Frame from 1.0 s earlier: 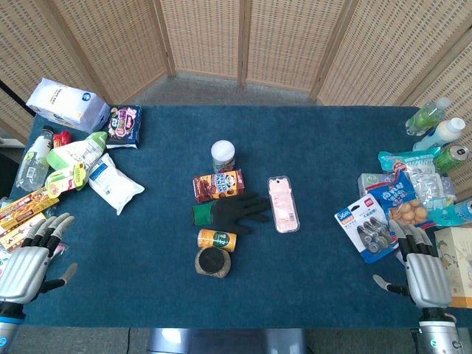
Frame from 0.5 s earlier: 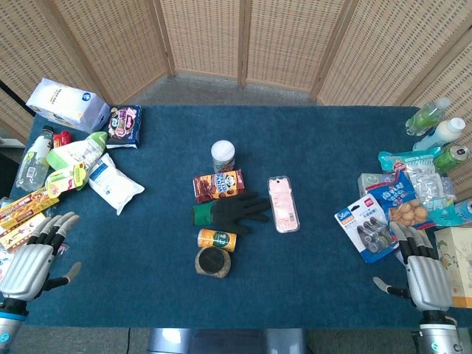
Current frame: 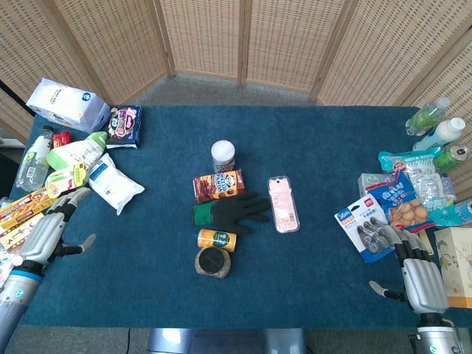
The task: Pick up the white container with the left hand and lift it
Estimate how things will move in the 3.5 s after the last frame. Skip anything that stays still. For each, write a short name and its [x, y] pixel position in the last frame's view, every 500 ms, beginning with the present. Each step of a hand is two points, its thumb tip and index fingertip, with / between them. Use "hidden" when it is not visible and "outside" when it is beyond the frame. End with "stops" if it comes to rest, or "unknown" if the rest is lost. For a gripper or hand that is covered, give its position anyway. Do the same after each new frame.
white cylindrical container: [223, 156] [223, 156] [223, 156] [223, 156] [223, 155] [217, 149] [189, 145] [156, 147]
left robot hand: [94, 235]/[90, 190] [143, 201]/[135, 160] [190, 186]/[179, 148] [214, 177]/[204, 140] [224, 166]/[218, 137] [220, 155]/[215, 130] [189, 154]/[183, 122] [153, 158]/[147, 122]
right robot hand: [369, 282]/[386, 226] [376, 288]/[393, 231] [389, 290]/[409, 235] [407, 297]/[435, 243] [417, 304]/[451, 250] [414, 303]/[447, 250] [398, 299]/[426, 245] [390, 297]/[415, 243]

